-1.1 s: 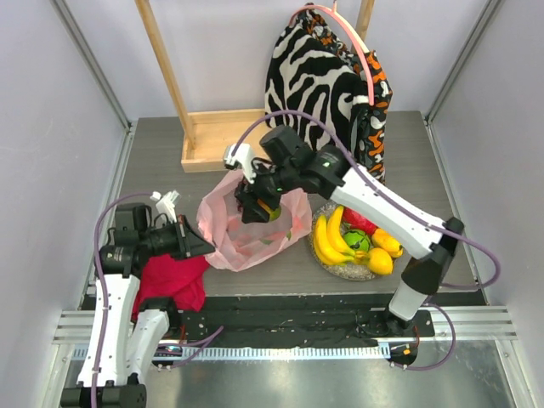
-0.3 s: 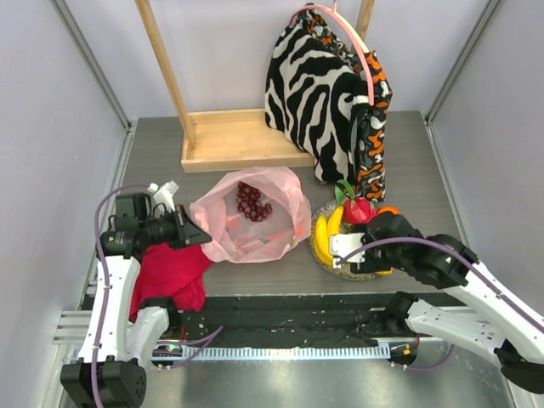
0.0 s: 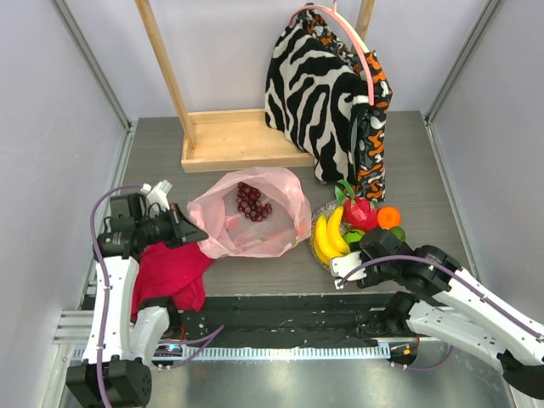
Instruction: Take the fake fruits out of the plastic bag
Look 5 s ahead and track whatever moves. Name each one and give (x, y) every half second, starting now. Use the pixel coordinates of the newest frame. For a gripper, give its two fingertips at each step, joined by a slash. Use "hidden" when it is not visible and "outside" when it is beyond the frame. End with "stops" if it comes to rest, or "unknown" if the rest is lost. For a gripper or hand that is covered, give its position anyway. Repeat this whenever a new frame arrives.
pink plastic bag: (251, 212) (250, 212) (250, 212) (250, 212) (250, 214) (251, 219) (251, 217) (252, 214) (249, 204) (248, 200) (248, 200)
dark red grape bunch: (252, 202) (252, 202) (252, 202) (252, 202) (252, 202) (252, 202) (255, 206) (247, 213) (263, 211) (354, 198) (352, 197)
robot's left gripper: (207, 234)/(207, 234) (204, 232)/(204, 232) (204, 233)/(204, 233) (205, 230)/(205, 230) (206, 230)/(206, 230) (208, 233)/(208, 233) (211, 240)/(211, 240) (210, 237)/(210, 237) (205, 219)/(205, 219) stops
robot's right gripper: (375, 263)/(370, 241) (378, 255)/(374, 234) (373, 248)/(368, 228) (362, 238)/(355, 205) (248, 192)/(251, 166) (234, 219)/(247, 206) (245, 215)/(259, 204) (244, 214)/(248, 209) (261, 210)/(263, 203) (360, 188)/(364, 182) (363, 192)/(366, 186)

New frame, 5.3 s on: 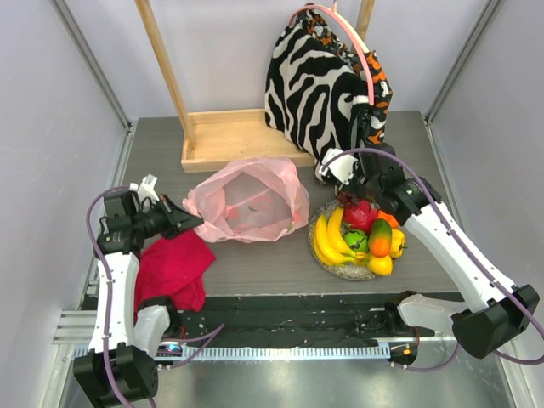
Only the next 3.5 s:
pink plastic bag: (247, 200) (247, 200) (247, 200) (247, 199) (215, 179) (171, 163) (163, 179) (169, 190)
dark red grape bunch: (349, 197) (349, 206) (353, 224) (359, 230) stops
robot's left gripper: (201, 219)/(201, 219) (201, 219)/(201, 219) (201, 218)/(201, 218) (201, 217)/(201, 217) (171, 152)/(171, 152) (113, 142)/(132, 137) (132, 180)/(162, 171) (122, 212)/(156, 204)
robot's right gripper: (360, 184)/(363, 178) (360, 199)/(362, 194) (362, 227)/(365, 219) (342, 223)/(359, 194) (319, 190)/(341, 167) (359, 179)/(394, 164) (445, 181)/(481, 193) (425, 196)/(459, 207)

